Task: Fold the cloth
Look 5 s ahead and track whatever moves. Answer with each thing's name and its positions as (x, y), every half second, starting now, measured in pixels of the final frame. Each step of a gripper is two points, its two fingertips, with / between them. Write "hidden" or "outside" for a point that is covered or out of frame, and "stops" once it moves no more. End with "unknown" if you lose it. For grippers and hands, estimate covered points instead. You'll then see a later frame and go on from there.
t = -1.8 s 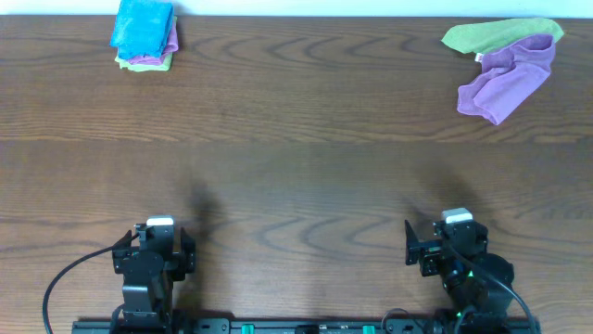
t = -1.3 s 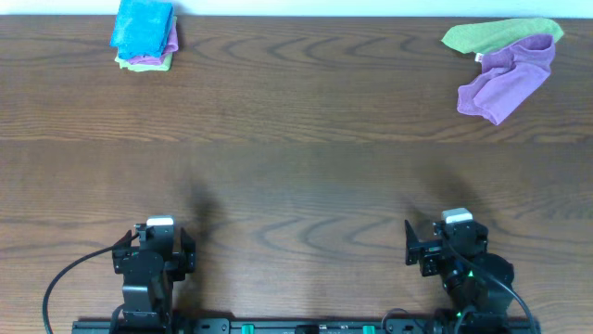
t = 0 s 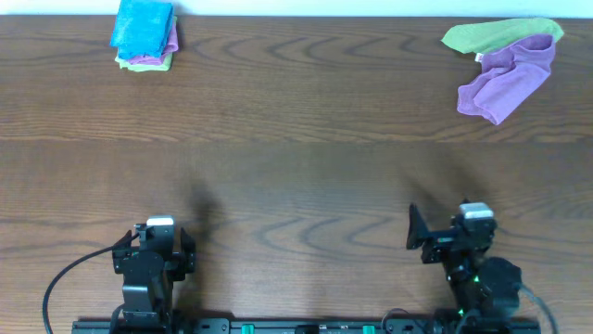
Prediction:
purple cloth with white tag: (507, 79) (507, 79) (507, 79) (507, 79) (507, 79) (507, 79) (507, 79) (507, 78) (507, 78) (496, 80) (443, 82)
robot's right gripper: (413, 205)/(462, 201) (462, 180)/(504, 199) (479, 151)/(516, 176) (498, 101)/(531, 128) (489, 64)/(516, 84) (457, 73)/(486, 88) (468, 88)/(496, 99) (467, 95)/(493, 103) (481, 98)/(482, 98) (487, 87)/(487, 87) (484, 20)/(484, 20)

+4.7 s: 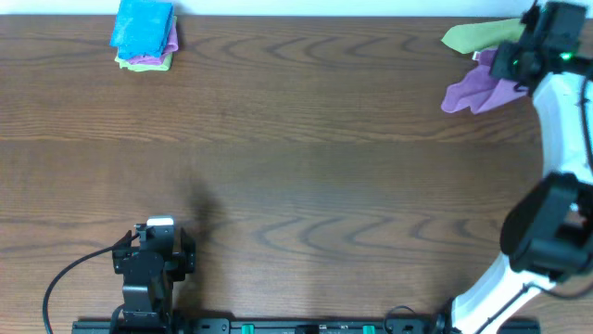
purple cloth with white tag: (491, 82) (411, 82) (347, 102) (364, 128) (371, 138) (371, 138) (371, 138) (373, 135) (375, 131) stops
robot's right gripper: (509, 58)/(509, 58) (423, 12)/(423, 12) (420, 53)/(425, 53) (412, 92)/(456, 90) (350, 155)/(371, 141) (363, 163)/(377, 152) (364, 155)/(376, 146) (371, 149)/(371, 149) (404, 101)/(405, 101) (406, 105)/(443, 100) (375, 101)/(400, 90)

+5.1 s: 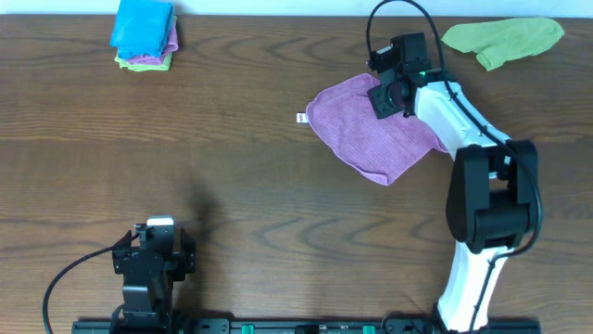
purple cloth with white tag: (376, 128) (376, 128) (376, 127) (402, 122) (409, 121) stops
robot's left gripper: (133, 232)/(180, 231) (133, 232)/(180, 231) (133, 232)/(180, 231) (133, 232)/(180, 231) (133, 232)/(180, 231) (133, 232)/(180, 231) (133, 232)/(180, 231) (130, 232)/(178, 230) (130, 231)/(178, 229) (201, 203)/(241, 222) (220, 178)/(254, 196)
robot's right gripper: (376, 103)/(397, 94) (377, 101)/(387, 96) (380, 93)/(380, 93) (446, 63)/(446, 63) (428, 65)/(468, 67) (402, 110)/(402, 110) (432, 105)/(432, 105) (435, 176)/(435, 176) (434, 174)/(434, 174) (433, 172)/(433, 172) (434, 161)/(434, 161)

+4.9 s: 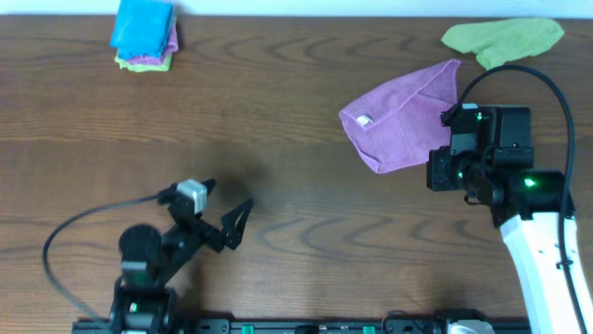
robot's left gripper: (215, 180)/(250, 200) (272, 129)/(303, 150) (325, 107)/(352, 135) (346, 101)/(372, 133) (341, 102)/(366, 129) (351, 100)/(375, 125) (358, 103)/(378, 125) (366, 111)/(375, 120) (360, 104)/(361, 105) (307, 61)/(308, 61) (313, 80)/(321, 81)
robot's right gripper: (433, 159)/(433, 159) (452, 177)/(452, 177) (443, 204)/(443, 204) (435, 202)/(435, 202) (434, 202)/(434, 202) (434, 202)/(434, 202) (434, 202)/(434, 202) (436, 202)/(436, 202) (436, 202)/(436, 202) (436, 202)/(436, 202) (438, 196)/(438, 196)

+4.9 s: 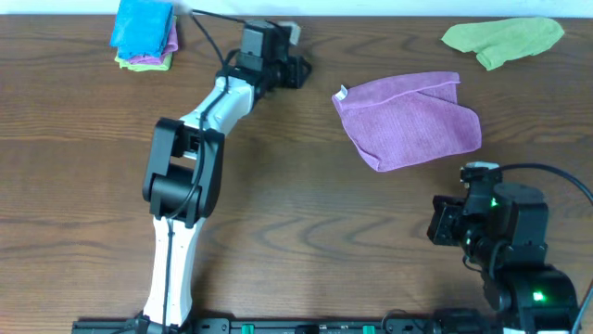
purple cloth with white tag: (408, 119) (408, 119) (408, 119) (408, 119) (402, 120) (377, 125) (360, 124) (338, 128) (314, 132) stops
robot's left gripper: (303, 67)/(311, 68) (347, 109)/(353, 111) (358, 117)/(359, 118) (358, 116)/(359, 116) (353, 124)/(354, 125) (312, 121)/(313, 122) (298, 123)/(299, 123) (292, 125)/(292, 125) (257, 119)/(258, 119) (254, 113)/(255, 113) (253, 85)/(268, 89)
robot's right gripper: (435, 199)/(435, 199) (456, 186)/(456, 186) (455, 169)/(455, 169) (461, 167)/(461, 167) (460, 165)/(460, 165) (446, 153)/(446, 153) (405, 140)/(405, 140) (391, 148)/(391, 148) (353, 165)/(353, 165) (354, 145)/(354, 145) (376, 120)/(389, 119)

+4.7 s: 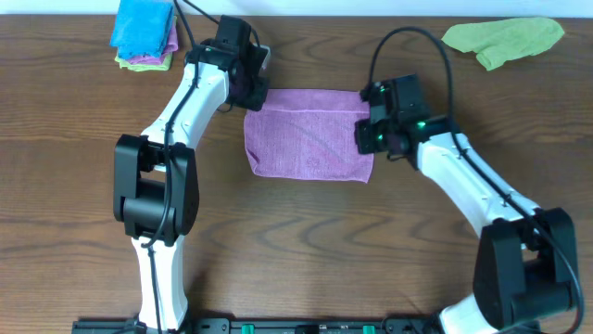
purple cloth with white tag: (310, 135) (310, 135) (310, 135) (310, 134) (307, 126) stops
robot's left gripper: (250, 96)/(262, 99) (255, 98)/(269, 101) (245, 102)/(261, 103) (257, 100)/(268, 100) (265, 77)/(266, 77) (249, 70)/(272, 64) (253, 80)/(274, 74) (252, 85)/(272, 82) (255, 85)/(268, 88) (260, 82)/(261, 82) (260, 90)/(261, 90)
robot's right gripper: (357, 136)/(364, 135) (378, 123)/(390, 123) (377, 123)/(387, 124) (378, 126)/(386, 126) (377, 121)/(386, 121) (370, 115)/(379, 115) (352, 123)/(354, 123) (351, 113)/(351, 113) (357, 112)/(357, 112) (361, 112)/(361, 112) (357, 116)/(357, 116)

